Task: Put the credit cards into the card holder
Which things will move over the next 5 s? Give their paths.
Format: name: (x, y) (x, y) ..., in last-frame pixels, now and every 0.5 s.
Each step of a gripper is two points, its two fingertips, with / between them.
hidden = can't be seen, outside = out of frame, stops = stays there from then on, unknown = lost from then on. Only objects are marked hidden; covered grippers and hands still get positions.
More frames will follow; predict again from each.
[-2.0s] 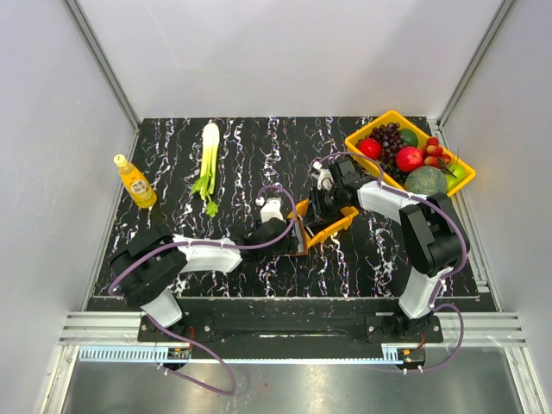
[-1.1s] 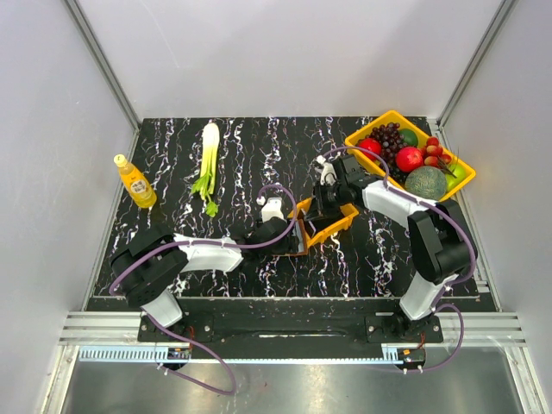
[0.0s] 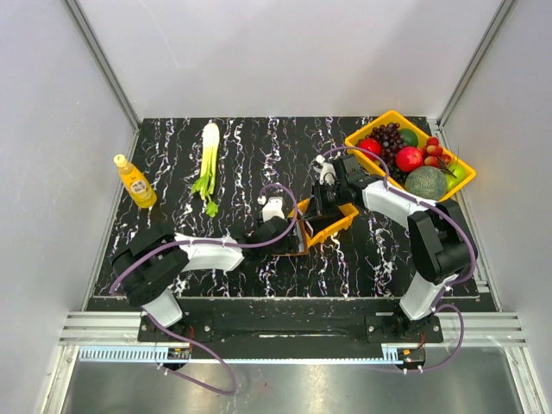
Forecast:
black credit card: (317, 219) (317, 217) (317, 217) (316, 218) (316, 216) (317, 216) (317, 218) (316, 215) (320, 209) (317, 209) (305, 217)

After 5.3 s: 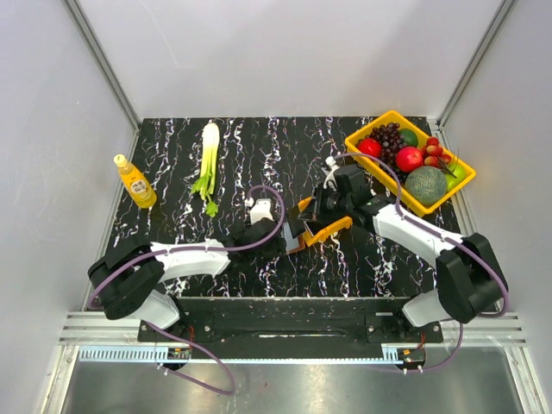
brown card holder with clear sleeves: (282, 238) (280, 239) (282, 240) (281, 239) (283, 240) (295, 240) (292, 243) (285, 246) (283, 244) (288, 242) (289, 242)
small orange bin: (322, 216) (319, 216) (320, 216) (321, 214) (322, 213) (330, 210) (334, 209) stops
black credit card: (296, 222) (293, 227) (286, 232) (284, 231) (292, 233) (306, 233) (302, 238) (293, 241) (290, 237) (292, 237) (295, 233)
left gripper: (285, 247)/(283, 236) (273, 247)/(273, 236) (271, 248)/(271, 237) (266, 244)/(266, 234) (267, 242)/(267, 232) (270, 244)/(270, 235) stops
right gripper: (304, 216)/(305, 220) (299, 222)/(301, 225) (292, 226)/(293, 229) (290, 224)/(292, 228) (298, 227)/(300, 231) (312, 228)/(314, 231) (308, 232)/(309, 236) (299, 235)/(301, 238) (295, 231)/(297, 235) (297, 232)/(298, 236) (300, 228)/(302, 232)

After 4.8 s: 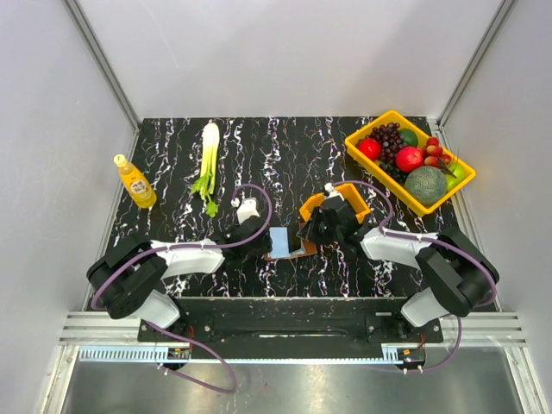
black credit card: (295, 237) (295, 224) (286, 234) (284, 239) (291, 237) stops
right gripper: (300, 233)/(302, 236) (300, 219)/(302, 223) (292, 228)/(293, 231) (289, 233)/(291, 236) (296, 232)/(298, 235) stops

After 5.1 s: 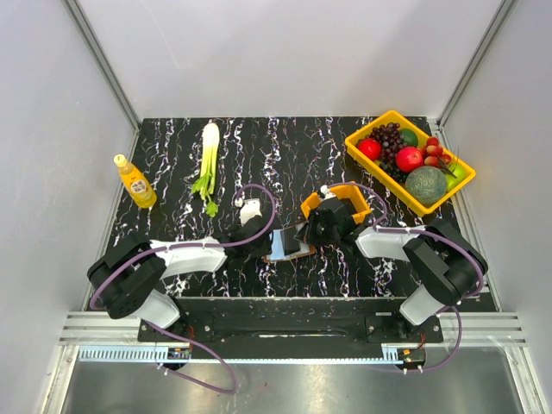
black credit card: (291, 241) (291, 239) (292, 235) (293, 233) (295, 231) (295, 229) (295, 229) (293, 230) (289, 231) (285, 233) (283, 233)
right gripper: (296, 235)/(298, 239) (296, 234)/(298, 237) (298, 230)/(299, 234) (298, 228)/(300, 232) (299, 226)/(301, 229) (300, 225)/(302, 228) (299, 224)/(301, 228) (298, 225)/(299, 229) (292, 227)/(295, 235) (287, 229)/(291, 240) (287, 230)/(290, 240)

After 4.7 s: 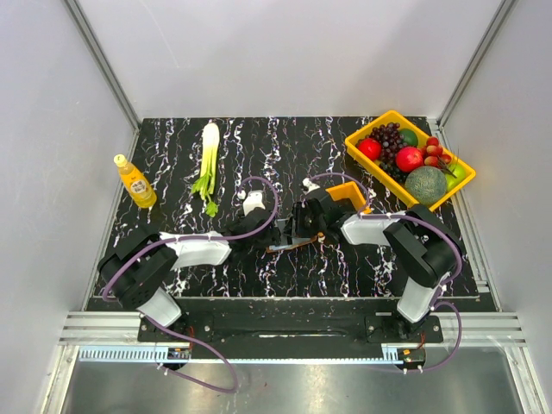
brown card holder with clear sleeves: (290, 234) (289, 234) (288, 235) (287, 235) (287, 235) (287, 235) (288, 236) (282, 243) (278, 247) stops
black credit card: (285, 233) (283, 234) (281, 234) (280, 235) (278, 235) (278, 235) (277, 237) (272, 243) (269, 248) stops
left gripper: (279, 241)/(277, 230) (278, 241)/(276, 230) (278, 241)/(276, 230) (278, 241)/(276, 230) (277, 241)/(275, 231) (273, 241)/(272, 232) (267, 243)/(266, 234) (260, 249)/(259, 239) (254, 253)/(253, 244) stops
right gripper: (286, 229)/(290, 240) (287, 230)/(290, 241) (287, 230)/(290, 241) (285, 231)/(289, 242) (284, 231)/(287, 242) (283, 231)/(286, 242) (282, 231)/(285, 241) (278, 227)/(281, 237) (267, 233)/(271, 244) (259, 239)/(265, 250) (257, 240)/(263, 251)

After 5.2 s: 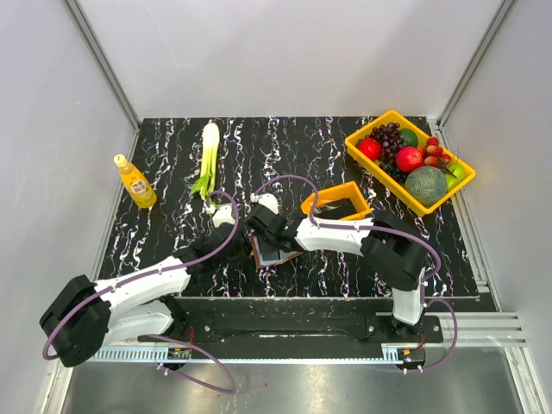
right gripper: (257, 240)/(263, 251) (259, 236)/(265, 248) (258, 238)/(264, 249) (259, 239)/(265, 251) (261, 238)/(267, 249) (262, 237)/(268, 248) (258, 240)/(264, 251) (257, 241)/(263, 252) (259, 239)/(266, 250) (265, 236)/(271, 248) (269, 237)/(275, 249)

